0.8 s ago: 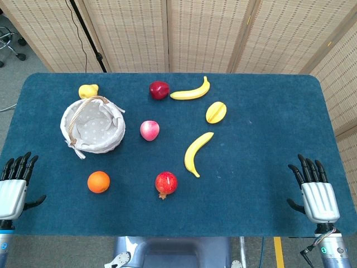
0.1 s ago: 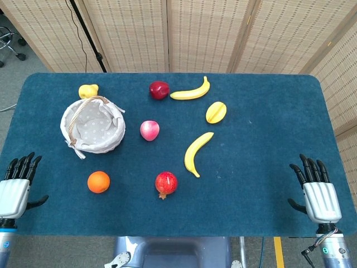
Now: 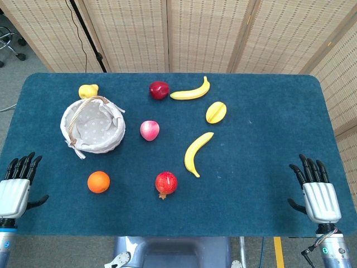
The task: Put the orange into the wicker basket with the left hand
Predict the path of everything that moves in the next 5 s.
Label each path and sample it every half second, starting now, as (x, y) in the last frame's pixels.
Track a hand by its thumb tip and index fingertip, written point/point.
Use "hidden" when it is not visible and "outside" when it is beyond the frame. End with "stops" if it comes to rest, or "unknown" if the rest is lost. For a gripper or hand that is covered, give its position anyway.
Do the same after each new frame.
orange: (99, 182) (99, 182) (99, 182) (99, 182) (99, 182) (98, 180) (89, 162) (89, 146) (85, 139) (86, 131) (93, 123)
left robot hand: (49, 196)/(42, 156) (64, 195)/(61, 156) (104, 203)/(112, 167) (100, 203)/(106, 167) (102, 195)/(107, 164) (103, 190)/(104, 166) (94, 172)/(94, 148) (94, 156)/(94, 132) (90, 150)/(89, 120) (88, 150)/(87, 114) (91, 154)/(90, 116)
right robot hand: (288, 199)/(289, 165) (289, 199)/(292, 165) (295, 199)/(300, 164) (297, 199)/(302, 164) (296, 201)/(300, 166) (296, 202)/(300, 166) (295, 203)/(300, 167) (296, 203)/(301, 167) (296, 204)/(300, 169) stops

